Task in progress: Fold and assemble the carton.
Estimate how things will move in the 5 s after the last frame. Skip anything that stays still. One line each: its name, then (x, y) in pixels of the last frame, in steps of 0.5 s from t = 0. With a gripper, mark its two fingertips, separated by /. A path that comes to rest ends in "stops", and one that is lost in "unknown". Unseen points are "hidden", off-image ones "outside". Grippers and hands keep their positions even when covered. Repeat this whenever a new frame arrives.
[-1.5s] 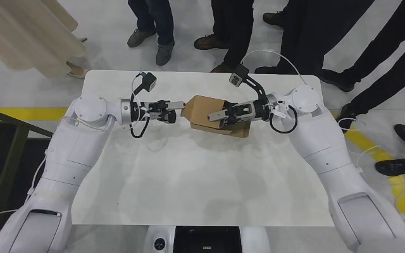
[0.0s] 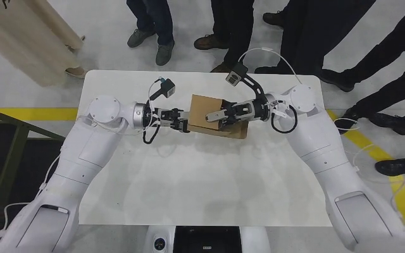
brown cardboard carton: (213, 116) (215, 121) (213, 129) (210, 133) (206, 133) (205, 133) (205, 132) (205, 132) (205, 132) (204, 132) (200, 131)
robot's left gripper: (191, 125)/(196, 116) (177, 112)/(184, 104) (170, 95)/(181, 110) (167, 105)/(177, 136) (169, 112)/(176, 144) (173, 115)/(179, 148) (177, 116)/(184, 148) (179, 115)/(185, 148) (178, 113)/(188, 146) (182, 120)/(190, 154) (183, 113)/(191, 146)
robot's right gripper: (206, 118)/(206, 118) (209, 121)/(209, 121) (204, 130)/(204, 130) (199, 132)/(199, 133) (194, 132)/(195, 134) (198, 122)/(202, 130) (207, 120)/(209, 127) (218, 121)/(218, 121) (217, 122)/(217, 122) (224, 132)/(224, 132) (216, 134)/(216, 134)

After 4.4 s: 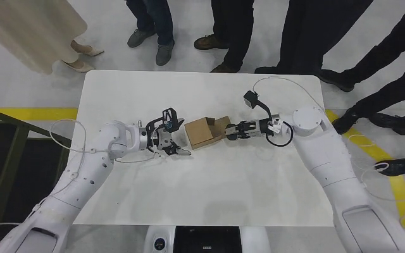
brown cardboard carton: (205, 132) (201, 131) (197, 131) stops
robot's left gripper: (182, 121)/(190, 156) (185, 114)/(193, 147) (182, 113)/(189, 146) (181, 110)/(188, 143) (179, 111)/(188, 144) (179, 111)/(188, 144) (181, 112)/(188, 147) (178, 113)/(187, 147) (181, 113)/(189, 147) (185, 115)/(193, 148) (184, 112)/(192, 146)
robot's right gripper: (224, 132)/(224, 132) (218, 134)/(218, 134) (204, 134)/(204, 134) (205, 132)/(205, 132) (205, 132)/(205, 132) (205, 132)/(205, 132) (205, 134)/(205, 134) (207, 141)/(208, 141) (200, 139)/(200, 139) (193, 135)/(193, 135) (205, 134)/(205, 135)

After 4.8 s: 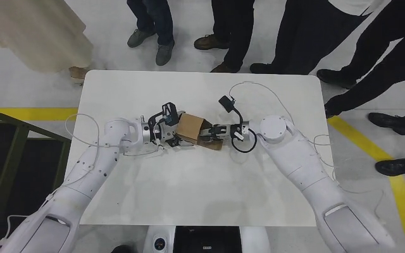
robot's right gripper: (199, 133)/(199, 133) (212, 128)/(212, 128) (202, 132)/(202, 132) (199, 129)/(199, 129) (218, 127)/(218, 127) (223, 130)/(228, 134) (213, 129)/(218, 135) (205, 126)/(209, 132) (202, 128)/(204, 132) stops

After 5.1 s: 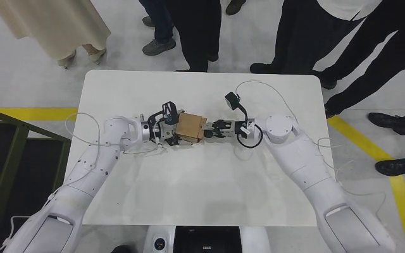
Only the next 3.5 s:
robot's left gripper: (183, 112)/(191, 146) (184, 113)/(192, 146) (184, 112)/(192, 146) (185, 112)/(193, 146) (185, 112)/(193, 145) (187, 112)/(195, 146) (162, 88)/(177, 120) (141, 72)/(163, 101)
robot's right gripper: (201, 126)/(203, 129) (196, 126)/(200, 130) (202, 126)/(205, 130) (203, 130)/(203, 130) (202, 128)/(202, 128) (209, 125)/(210, 127) (233, 111)/(232, 115) (269, 95)/(267, 96)

